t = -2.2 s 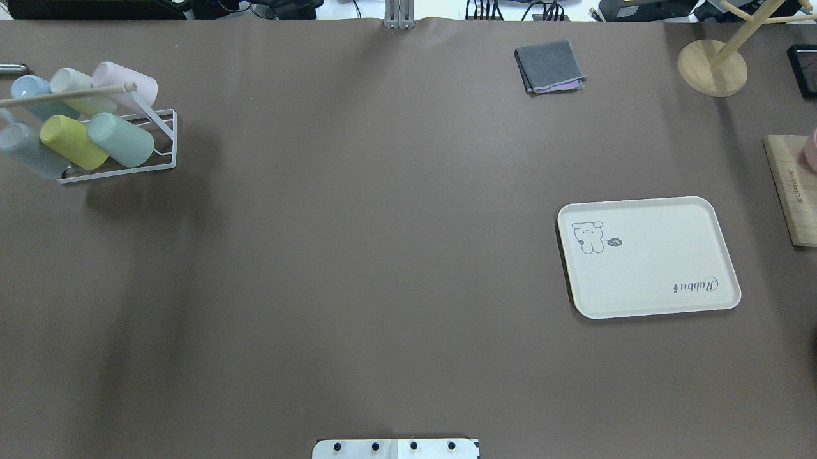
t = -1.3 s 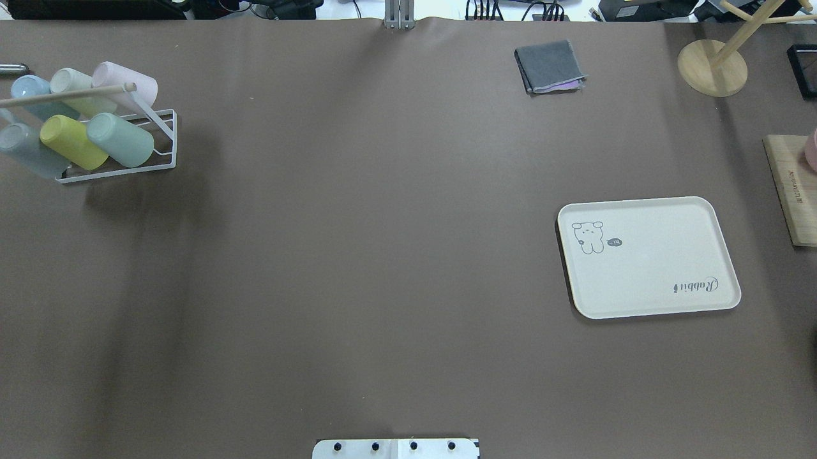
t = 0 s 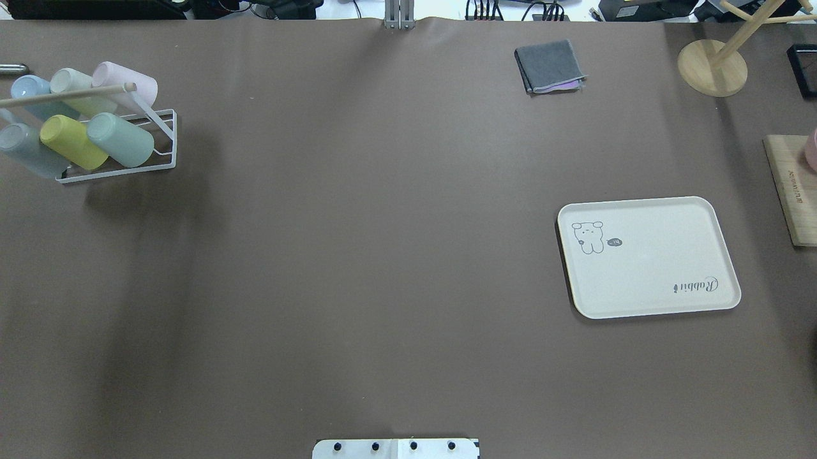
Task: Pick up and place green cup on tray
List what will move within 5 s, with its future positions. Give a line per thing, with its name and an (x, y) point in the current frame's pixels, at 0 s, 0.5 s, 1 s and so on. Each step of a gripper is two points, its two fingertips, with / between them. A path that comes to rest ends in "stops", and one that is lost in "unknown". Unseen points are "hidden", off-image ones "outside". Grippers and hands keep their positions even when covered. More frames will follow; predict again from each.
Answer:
robot's left gripper: outside outside outside outside outside (19, 64)/(20, 125) (77, 72)/(50, 121) (120, 106)/(81, 145) (138, 131)/(97, 165) stops
robot's right gripper: outside outside outside outside outside (765, 195)/(814, 194) (745, 207)/(786, 207) (706, 213)/(742, 214) (700, 222)/(735, 222) (705, 227)/(728, 227) (706, 230)/(726, 230)

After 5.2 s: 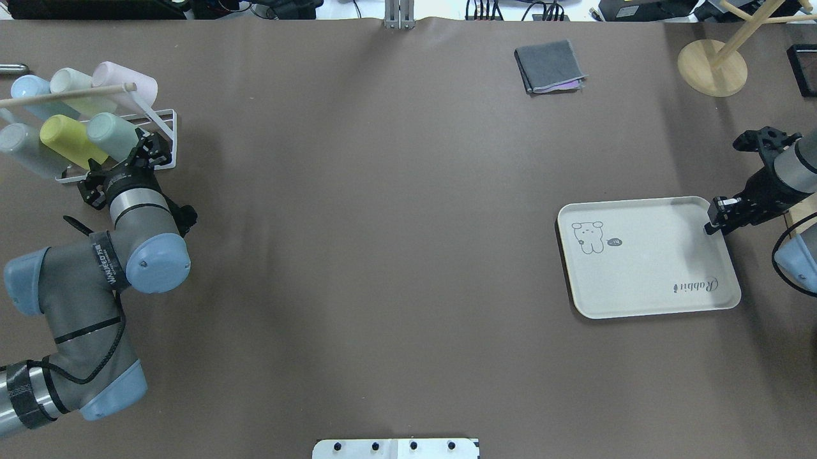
white rabbit tray: (648, 258) (644, 255) (625, 246) (558, 199) (501, 174) (428, 165) (386, 176) (388, 211) (393, 236) (397, 252) (397, 252)
robot's left gripper: (140, 134)/(96, 161) (142, 137)/(99, 163) (141, 138)/(99, 164) (142, 135)/(99, 160) (146, 132)/(102, 155) (147, 127)/(102, 149) (142, 123)/(98, 146) (141, 124)/(99, 146) (136, 124)/(104, 140) stops
robot's right gripper: (707, 230)/(721, 230) (712, 231)/(714, 231) (697, 216)/(699, 215) (641, 173)/(643, 173) (568, 149)/(570, 149) (504, 146)/(506, 146) (466, 156)/(469, 157) (459, 184)/(461, 184) (473, 218)/(475, 218) (474, 224)/(476, 224) (468, 220)/(488, 221)

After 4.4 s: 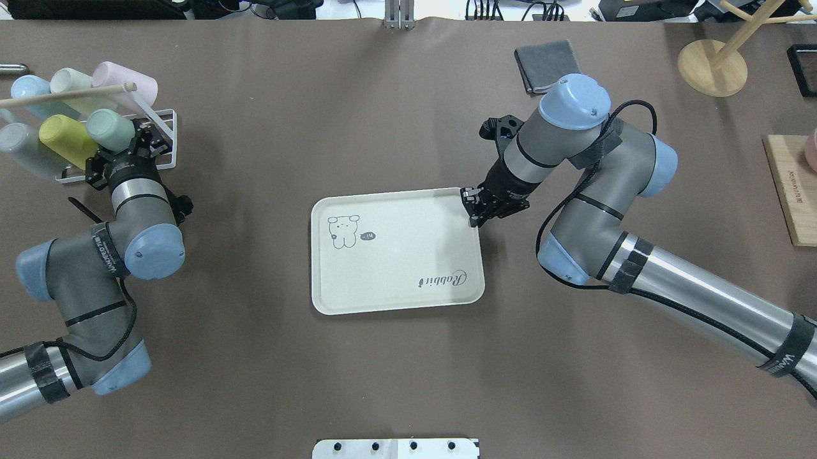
green cup: (115, 134) (115, 131) (114, 124) (106, 119) (94, 112) (78, 91) (69, 70) (76, 65) (88, 67) (112, 71) (154, 87)
robot's left gripper: (136, 123)/(104, 139) (136, 120)/(105, 136) (140, 114)/(107, 129) (128, 114)/(95, 128) (121, 104)/(86, 119) (108, 84)/(70, 99) (101, 61)/(64, 79) (105, 44)/(81, 71) (104, 44)/(99, 81) (121, 42)/(127, 81) (142, 34)/(163, 76)
robot's right gripper: (474, 223)/(476, 224) (471, 223)/(482, 223) (484, 194)/(522, 198) (584, 151)/(625, 151) (727, 135)/(771, 126) outside outside outside outside outside outside

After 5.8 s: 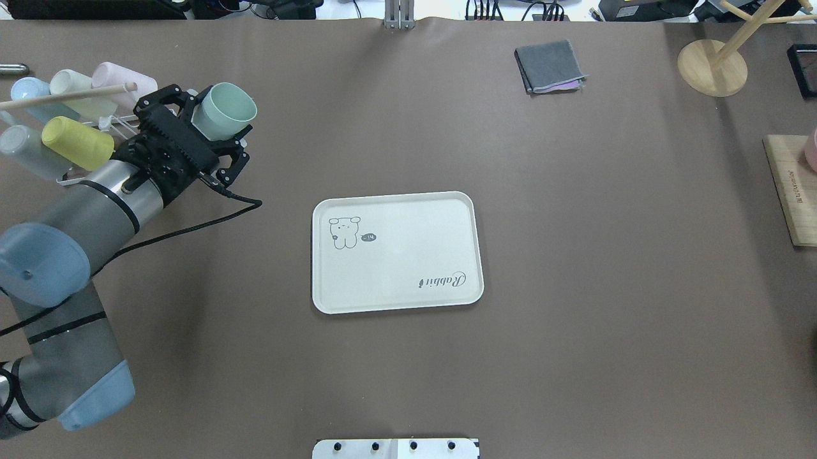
green cup: (223, 113) (234, 168) (236, 182) (251, 203) (276, 216) (321, 202) (339, 181) (357, 174) (377, 187) (395, 210) (404, 227)
robot's left gripper: (222, 106)/(256, 138) (220, 151)/(258, 174) (224, 171)/(263, 189) (238, 198)/(277, 208) (268, 209)/(305, 216) (312, 190)/(347, 202) (329, 166)/(360, 184) (347, 160)/(377, 178) (370, 174)/(397, 195) (392, 195)/(414, 221) (402, 215)/(419, 244)

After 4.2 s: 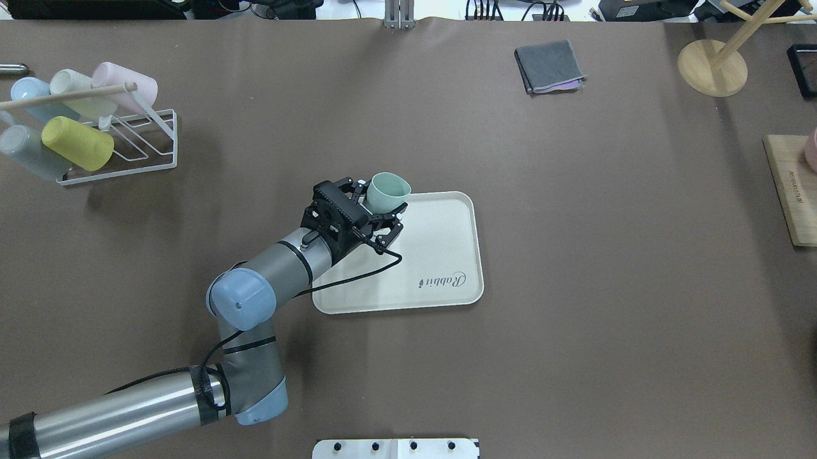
green cup: (386, 195) (402, 221) (403, 229) (397, 227) (385, 226) (349, 237) stops
robot's left gripper: (379, 182)/(404, 205) (400, 208)/(419, 236) (401, 216)/(419, 244) (396, 213)/(413, 242) (386, 212)/(402, 241) (342, 211)/(365, 253) (338, 211)/(361, 254) (337, 190)/(364, 236) (307, 147)/(339, 191) (277, 112)/(313, 152) (218, 104)/(258, 136)

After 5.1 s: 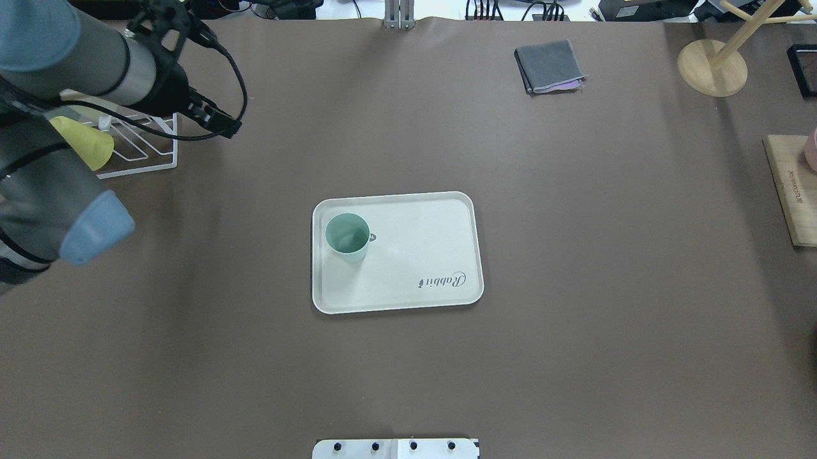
robot's left gripper: (199, 99)/(241, 129) (35, 78)/(86, 95) outside outside outside outside outside outside outside stops

